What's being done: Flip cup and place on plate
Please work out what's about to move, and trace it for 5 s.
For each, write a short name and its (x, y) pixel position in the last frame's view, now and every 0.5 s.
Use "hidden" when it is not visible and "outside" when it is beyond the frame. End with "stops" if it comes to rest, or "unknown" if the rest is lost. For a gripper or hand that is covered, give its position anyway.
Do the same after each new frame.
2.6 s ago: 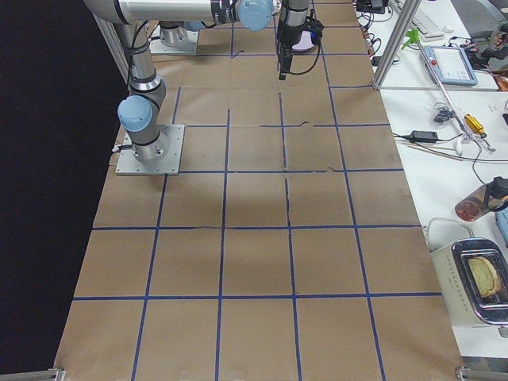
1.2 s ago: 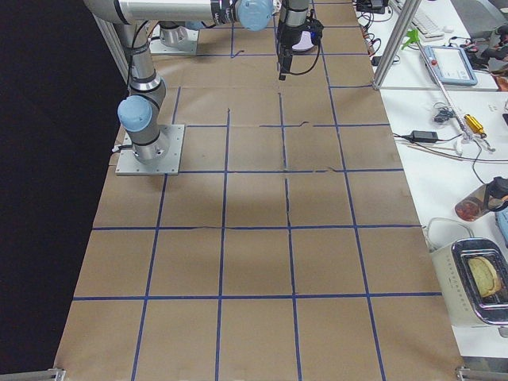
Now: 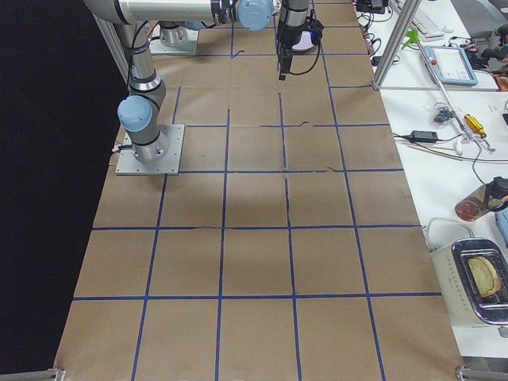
white cup: (275, 7) hidden hidden hidden hidden hidden hidden (303, 34) stops

